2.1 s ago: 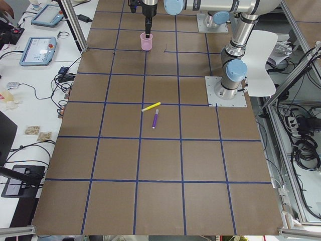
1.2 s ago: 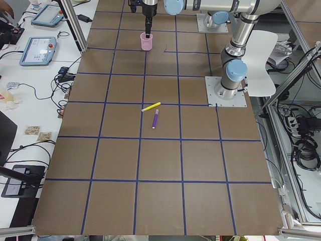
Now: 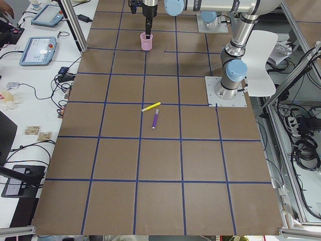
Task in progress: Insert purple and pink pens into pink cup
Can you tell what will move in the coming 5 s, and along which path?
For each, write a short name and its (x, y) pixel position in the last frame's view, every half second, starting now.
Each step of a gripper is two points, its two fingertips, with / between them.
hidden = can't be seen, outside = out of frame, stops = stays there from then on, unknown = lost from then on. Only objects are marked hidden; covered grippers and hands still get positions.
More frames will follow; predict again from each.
pink pen: hidden hidden hidden (153, 1) hidden hidden hidden (141, 9) (139, 17) (138, 24) hidden
robot's left gripper: (148, 39)/(149, 29) (146, 54)/(150, 43) (150, 85)/(158, 73) (153, 108)/(164, 99) (151, 114)/(165, 110) (146, 117)/(160, 116) (147, 122)/(159, 120) (152, 121)/(156, 120) (151, 119)/(153, 119) (145, 104)/(146, 104) (142, 76)/(143, 75)
robot's right gripper: (153, 1)/outside outside (153, 1)/outside (153, 2)/outside (152, 2)/(151, 0) (151, 0)/outside outside (138, 6)/(137, 5) (136, 18)/(135, 17) (136, 25)/(135, 24) (139, 30)/(139, 29)

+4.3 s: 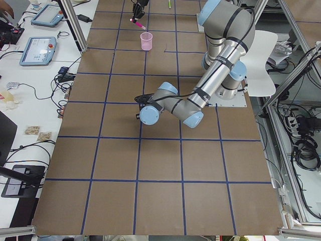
purple pen: hidden hidden hidden (145, 49) (146, 43) (147, 36) (148, 32) (149, 33) (149, 36) (149, 39) (148, 40)
pink pen: (138, 24) hidden hidden hidden hidden hidden (146, 39) stops
robot's left gripper: (148, 114)/(150, 113) (142, 87)/(144, 87) (143, 63)/(144, 62) (146, 48)/(148, 48) (147, 40)/(148, 39) (148, 34)/(149, 34) (149, 33)/(150, 33) (150, 33)/(151, 33) (151, 36)/(152, 36) (151, 38)/(152, 38) (148, 37)/(153, 37)
robot's right gripper: (135, 23)/(134, 22) (138, 29)/(137, 27) (140, 32)/(140, 31) (140, 31)/(139, 29) (138, 25)/(136, 19) (139, 14)/(139, 9) outside outside stops

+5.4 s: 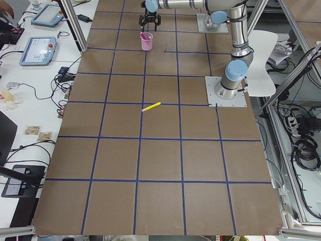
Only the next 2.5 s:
robot's left gripper: (144, 32)/(155, 32) (137, 26)/(148, 25) (137, 32)/(147, 29) (148, 40)/(151, 31) stops

